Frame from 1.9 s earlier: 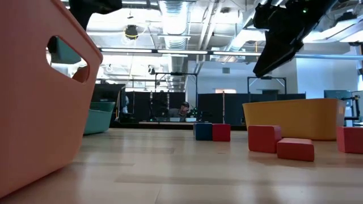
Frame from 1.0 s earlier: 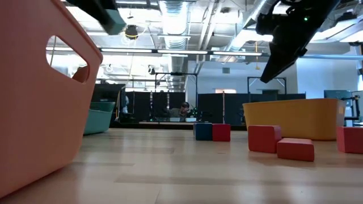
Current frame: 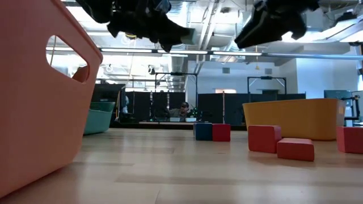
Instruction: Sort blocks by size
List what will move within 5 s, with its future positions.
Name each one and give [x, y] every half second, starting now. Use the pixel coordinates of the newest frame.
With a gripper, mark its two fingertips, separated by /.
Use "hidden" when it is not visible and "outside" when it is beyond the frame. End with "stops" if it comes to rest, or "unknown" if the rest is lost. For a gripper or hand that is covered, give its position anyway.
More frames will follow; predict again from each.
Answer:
pale green block: [188, 36] [201, 22] [202, 19] [203, 16] [203, 16] [216, 30] [236, 53] [254, 72] [265, 85] [277, 97] hidden
robot's left gripper: [190, 36]/[188, 31] [203, 24]/[201, 16] [203, 21]/[201, 12] [204, 17]/[202, 8] [204, 17]/[202, 8] [204, 18]/[202, 9] [195, 29]/[191, 17] [144, 54]/[137, 45] [113, 73]/[99, 64] [124, 76]/[110, 68] [129, 70]/[115, 62]
robot's right gripper: [238, 47]/[235, 41] [217, 31]/[217, 17] [208, 21]/[211, 6] [204, 23]/[207, 10] [201, 21]/[203, 11] [200, 20]/[202, 13] [222, 46]/[224, 38] [259, 82]/[261, 78] [272, 94]/[274, 91] [276, 98]/[279, 97] [278, 100]/[281, 99]

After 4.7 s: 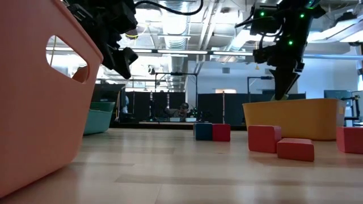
red cube: [264, 139] [264, 139] [264, 139] [264, 139] [264, 139] [264, 139] [265, 136] [272, 138] [274, 138] [269, 119] [264, 100]
robot's left gripper: [128, 74]/[114, 66] [130, 67]/[114, 59] [146, 58]/[130, 50] [160, 102]/[144, 98] [168, 101]/[151, 99] [167, 100]/[148, 98] stops
robot's right gripper: [277, 99]/[279, 98] [279, 99]/[282, 98] [268, 59]/[267, 68] [265, 85]/[263, 96] [261, 109]/[262, 114] [251, 108]/[258, 111] [252, 126]/[258, 126] [259, 131]/[264, 128] [269, 135]/[267, 128] [269, 138]/[266, 130] [271, 143]/[268, 137]

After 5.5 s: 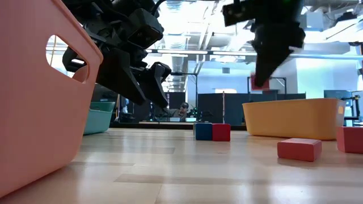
red cube: [260, 82] [272, 87] [284, 93] [292, 97] hidden hidden hidden hidden hidden hidden hidden
robot's left gripper: [164, 101]/[145, 99] [163, 103]/[143, 101] [164, 101]/[145, 100] [164, 101]/[145, 99] [164, 102]/[146, 99] [166, 100]/[147, 98] [169, 97]/[152, 94] stops
robot's right gripper: [259, 86]/[258, 81] [280, 64]/[284, 59] [285, 90]/[291, 88] [284, 99]/[292, 97] [282, 90]/[289, 90] [305, 54]/[302, 65] outside/[345, 74] outside outside outside outside

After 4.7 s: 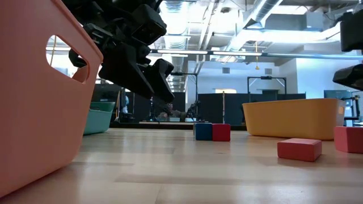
pale green block: hidden [354, 83] [329, 63] [307, 51] [297, 66] [287, 81] [285, 90] [288, 95] [286, 95] hidden hidden
robot's left gripper: [171, 96]/[154, 93] [171, 96]/[154, 92] [171, 96]/[154, 93] [171, 96]/[153, 93] [170, 96]/[153, 94] [170, 96]/[153, 93] [163, 103]/[144, 101] [164, 103]/[145, 101] [164, 103]/[145, 101] [164, 103]/[146, 100] [165, 104]/[148, 103]
robot's right gripper: outside outside/[350, 95] [325, 66]/[313, 62] [305, 52]/[303, 48] [287, 59]/[289, 55] [280, 79]/[282, 74] [282, 90]/[285, 87] [287, 97]/[291, 96] [283, 97]/[287, 96] [286, 109]/[290, 108] [283, 110]/[289, 108]

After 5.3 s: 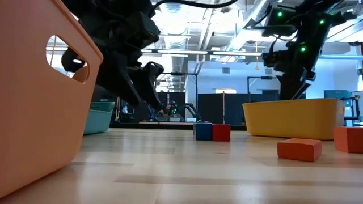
robot's left gripper: [157, 102]/[141, 102] [77, 85]/[45, 76] [36, 88]/outside [10, 123]/outside [10, 129]/outside [59, 57]/[35, 55] outside outside [61, 16]/outside [161, 46]/[150, 47] [163, 60]/[150, 59]
robot's right gripper: [279, 107]/[285, 106] [268, 78]/[272, 82] [272, 65]/[273, 72] [276, 55]/[274, 65] [275, 55]/[274, 65] [275, 55]/[274, 65] [274, 53]/[271, 62] [270, 48]/[268, 59] [273, 47]/[269, 58] [291, 39]/[280, 53] [348, 75]/[318, 88]

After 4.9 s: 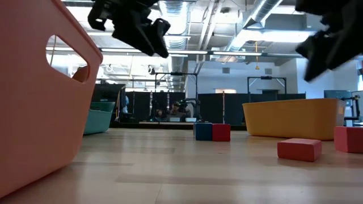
long red block: [352, 139] [352, 139] [339, 120] [303, 80] [197, 3] [112, 3] hidden hidden hidden hidden hidden
robot's left gripper: [165, 54]/[153, 53] [162, 72]/[148, 70] [153, 77]/[138, 75] [98, 74]/[78, 70] [82, 28]/[62, 21] [73, 48]/[54, 44] [76, 48]/[57, 44] [83, 43]/[64, 39] [125, 28]/[112, 27] [165, 57]/[156, 59] [190, 94]/[179, 97]
robot's right gripper: [330, 66]/[305, 79] outside/[353, 124] outside [314, 94]/[297, 97] outside outside outside outside outside outside outside

